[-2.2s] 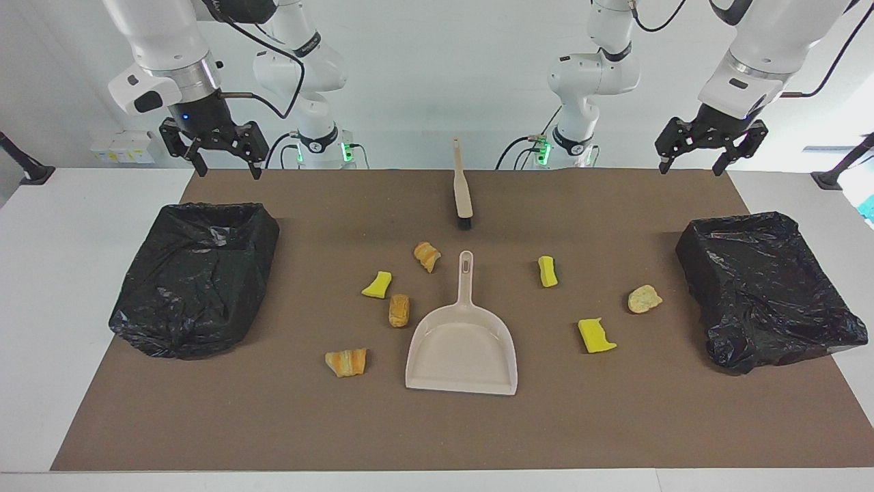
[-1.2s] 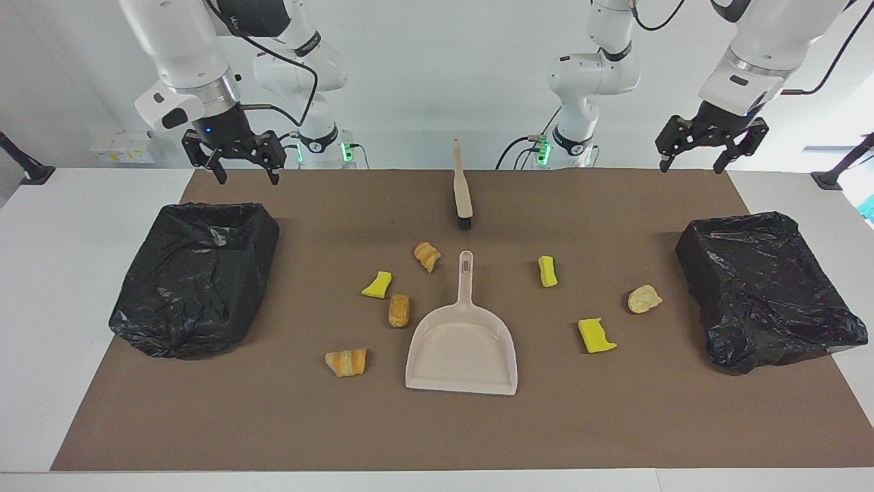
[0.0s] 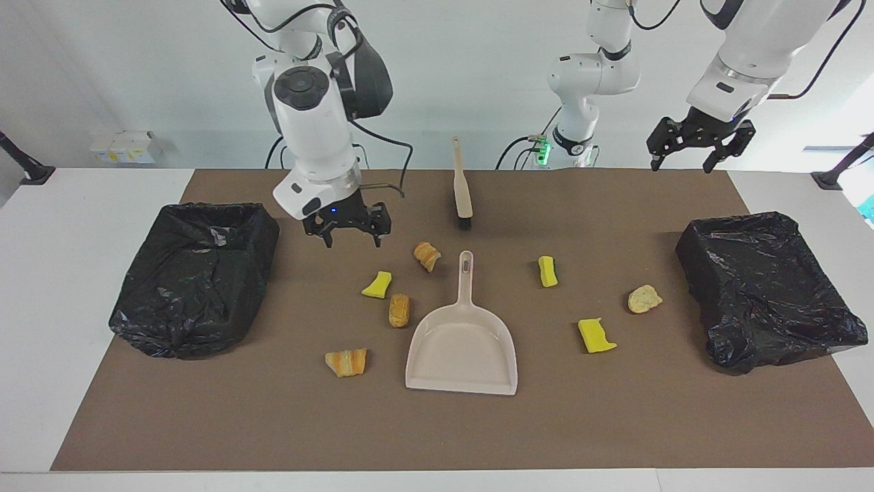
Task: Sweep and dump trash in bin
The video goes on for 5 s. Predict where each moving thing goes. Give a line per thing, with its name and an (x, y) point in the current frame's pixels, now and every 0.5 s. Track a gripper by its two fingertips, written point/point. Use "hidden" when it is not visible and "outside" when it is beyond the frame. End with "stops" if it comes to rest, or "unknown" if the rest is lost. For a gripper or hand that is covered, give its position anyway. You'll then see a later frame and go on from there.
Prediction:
beige dustpan: (463, 342) (463, 342) (463, 342) (463, 342) (464, 342) (468, 342) (450, 342) (425, 339) (420, 317) (425, 290) (432, 281)
beige hand brush: (462, 189) (462, 189) (462, 189) hidden hidden hidden (462, 189) (462, 189) (463, 189) (469, 190) (481, 194)
robot's left gripper: (658, 167)/(707, 168) (609, 171)/(655, 174) (564, 165)/(606, 167) (528, 159)/(567, 161) (499, 156)/(536, 157) (469, 156)/(502, 155) (454, 159)/(485, 157) (446, 163)/(476, 161) (456, 165)/(466, 165) (458, 165)/(467, 164) (468, 168)/(477, 166)
robot's right gripper: (333, 245)/(377, 244) (398, 256)/(441, 255) (426, 275)/(465, 274) (441, 279)/(477, 277) (442, 281)/(470, 280) (446, 284)/(459, 283) (430, 282)/(443, 279) (378, 283)/(391, 276) (370, 274)/(382, 266) (357, 250)/(366, 239) (370, 256)/(376, 245)

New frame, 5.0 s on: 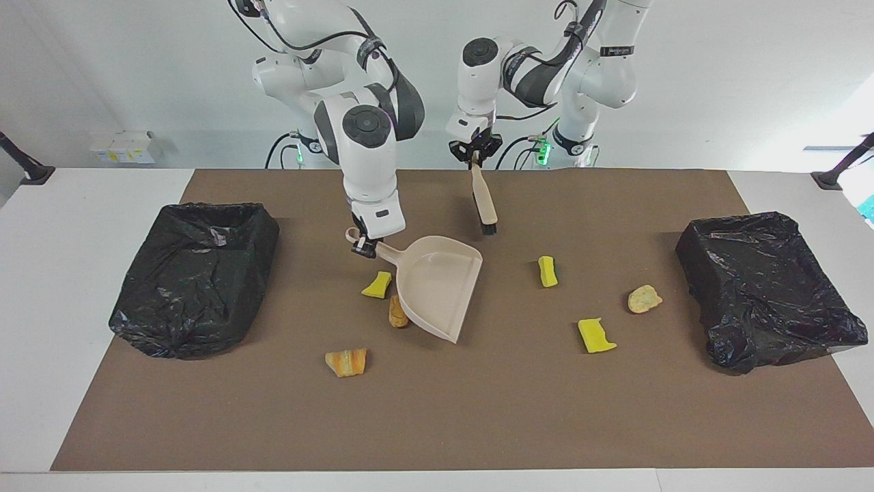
beige dustpan: (433, 280) (442, 276) (444, 279) (443, 277) (441, 272) (450, 260) stops
beige hand brush: (482, 194) (515, 206) (541, 218) (579, 237) (622, 259) (665, 272) (688, 285) (665, 296) (623, 300) (584, 294) (554, 282)
small yellow sponge piece: (548, 271) (548, 271) (548, 271) (559, 275) (563, 276) (563, 276) (563, 276) (563, 276) (557, 273) (543, 266) (524, 251)
L-shaped yellow sponge piece: (595, 336) (595, 336) (595, 336) (595, 336) (595, 336) (595, 336) (595, 336) (595, 336) (585, 331) (557, 316) (528, 301)
pale bread piece: (645, 298) (645, 298) (645, 298) (645, 298) (645, 298) (645, 298) (645, 298) (632, 296) (600, 290) (567, 279) (543, 267)
robot's left gripper: (469, 168)/(478, 167) (495, 178)/(504, 175) (516, 190)/(525, 187) (555, 210)/(563, 206) (600, 227)/(609, 224) (652, 234)/(663, 231) (675, 257)/(685, 255) (658, 263)/(668, 262) (618, 264)/(629, 264) (591, 258)/(602, 260) (562, 247)/(572, 251)
robot's right gripper: (371, 256)/(378, 245) (386, 262)/(389, 251) (388, 268)/(390, 257) (385, 273)/(387, 262) (382, 270)/(383, 259) (377, 254)/(379, 243) (408, 252)/(408, 241) (401, 260)/(402, 249) stops

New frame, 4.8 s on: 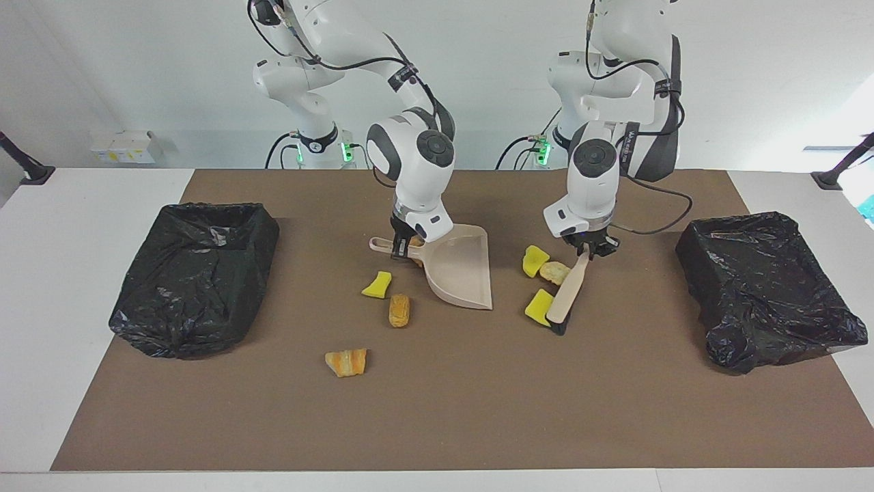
beige hand brush: (568, 288) (530, 272) (503, 260) (493, 252) (521, 237) (528, 210) (518, 200) (499, 207) (479, 209) (469, 212) (478, 207)
small yellow sponge piece: (534, 260) (507, 238) (497, 227) (502, 221) (500, 220) (501, 220) (496, 222) (485, 226) (463, 231) (451, 237) (455, 240)
L-shaped yellow sponge piece: (541, 307) (505, 291) (474, 279) (468, 279) (468, 279) (468, 272) (465, 264) (464, 259) (463, 264) (460, 267) (456, 271)
pale bread piece: (556, 273) (521, 256) (501, 245) (503, 242) (501, 243) (502, 243) (500, 243) (497, 243) (486, 253) (475, 259) (471, 259)
robot's left gripper: (581, 254)/(591, 257) (542, 239)/(551, 242) (506, 226)/(516, 228) (485, 218)/(495, 218) (504, 204)/(514, 202) (503, 180)/(511, 175) (496, 177)/(502, 171) (476, 189)/(482, 184) (457, 184)/(465, 182) (454, 183)/(462, 182) (465, 175)/(474, 174)

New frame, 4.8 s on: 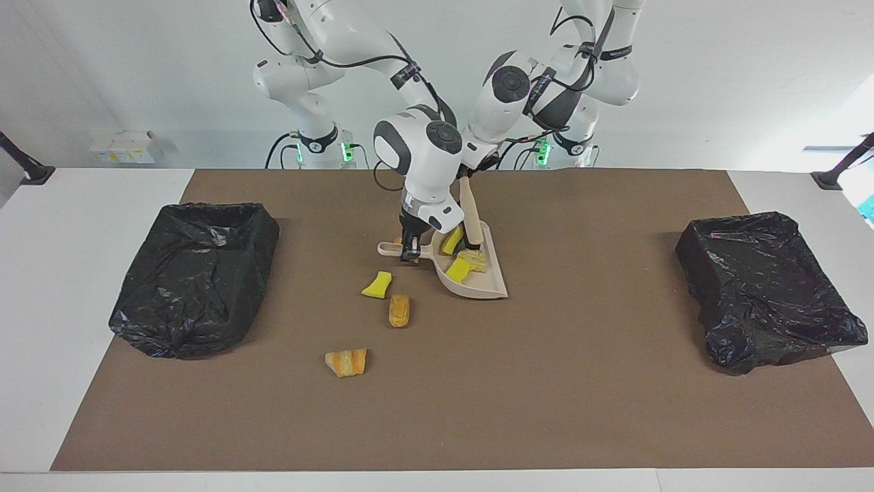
beige dustpan: (462, 258) (456, 261) (435, 257) (397, 253) (338, 249) (242, 238) (164, 219) (143, 225) (135, 224) stops
beige hand brush: (468, 209) (493, 202) (502, 198) (497, 193) (485, 190) stops
small yellow sponge piece: (452, 239) (459, 241) (443, 235) (407, 229) (350, 222) (257, 212) (181, 195) (171, 206) stops
L-shaped yellow sponge piece: (459, 269) (452, 273) (432, 271) (391, 269) (326, 267) (229, 256) (143, 234) (133, 240) (151, 243) stops
pale bread piece: (472, 260) (470, 257) (452, 253) (415, 249) (357, 244) (262, 233) (183, 216) (171, 226) (213, 235) stops
robot's left gripper: (458, 177)/(467, 177) (483, 171)/(492, 170) (494, 166)/(504, 165) (485, 162)/(494, 161) (474, 163)/(483, 162) (473, 163)/(482, 162) (472, 163)/(481, 162) (465, 161)/(491, 158) (464, 157)/(498, 154) (501, 160)/(539, 163) (540, 173)/(580, 179)
robot's right gripper: (405, 261)/(405, 250) (396, 261)/(397, 251) (384, 259)/(385, 248) (339, 252)/(341, 240) (262, 246)/(267, 233) (164, 235)/(170, 222) (75, 198)/(84, 186) (57, 192)/(67, 181) (51, 188)/(60, 177) stops

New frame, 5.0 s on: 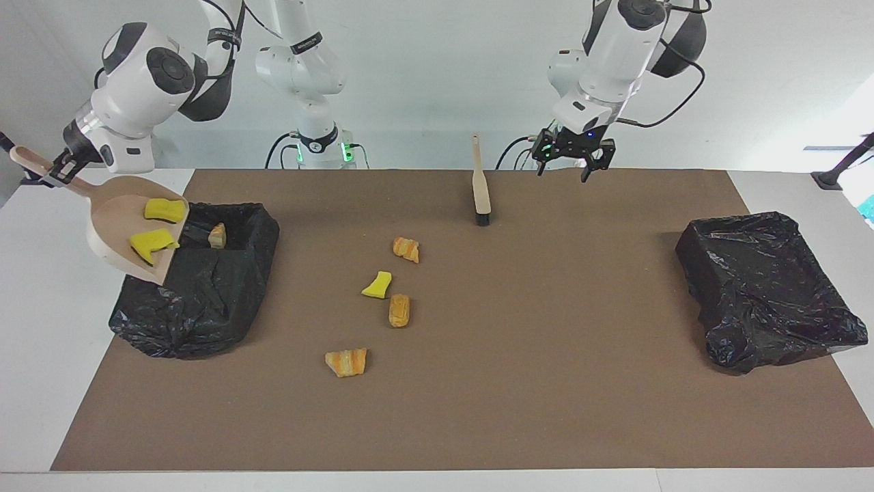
beige dustpan: (130, 224) (123, 213) (131, 211) (167, 213) (228, 219) (293, 239) (352, 263) (406, 293) (458, 321) (485, 335) (492, 335)
small yellow sponge piece: (165, 209) (177, 209) (215, 236) (216, 236) hidden (216, 236) stops
L-shaped yellow sponge piece: (153, 243) (187, 253) (176, 276) stops
robot's left gripper: (544, 174)/(584, 180) (611, 173)/(656, 174) (647, 159)/(695, 159) (666, 162)/(716, 164) (672, 162)/(723, 164) (674, 162)/(725, 164) stops
robot's right gripper: (44, 182)/(53, 171) (42, 169)/(51, 158) (46, 166)/(54, 155) (79, 176)/(88, 165) (146, 191)/(156, 181) (238, 192)/(252, 185) (325, 205)/(339, 202) (393, 229)/(406, 227) (454, 262)/(468, 262) (478, 275)/(491, 275) (473, 270)/(510, 268)

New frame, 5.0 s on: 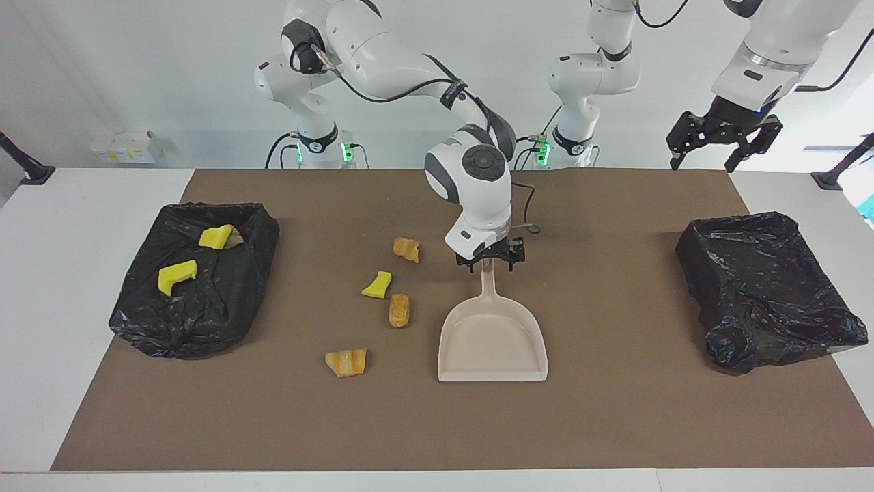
beige hand brush: hidden (481, 186) (481, 186) (481, 186) (481, 186) (481, 186) (481, 186) (467, 181) (433, 189) (383, 211) (339, 261)
robot's left gripper: (679, 166)/(730, 167) (679, 166)/(730, 167) (679, 166)/(730, 167) (688, 166)/(739, 166) (688, 166)/(738, 166) (655, 187)/(704, 188) (591, 213)/(637, 213) (542, 248)/(585, 250) (495, 275)/(535, 274) (469, 272)/(507, 271) (465, 278)/(502, 275)
robot's right gripper: (475, 271)/(509, 269) (470, 241)/(506, 239) (465, 196)/(499, 197) (460, 176)/(492, 179) (464, 169)/(496, 168) (464, 161)/(491, 161) (467, 159)/(485, 159) (464, 152)/(472, 152) (433, 146)/(442, 147) (385, 175)/(395, 176) (324, 223)/(335, 223)

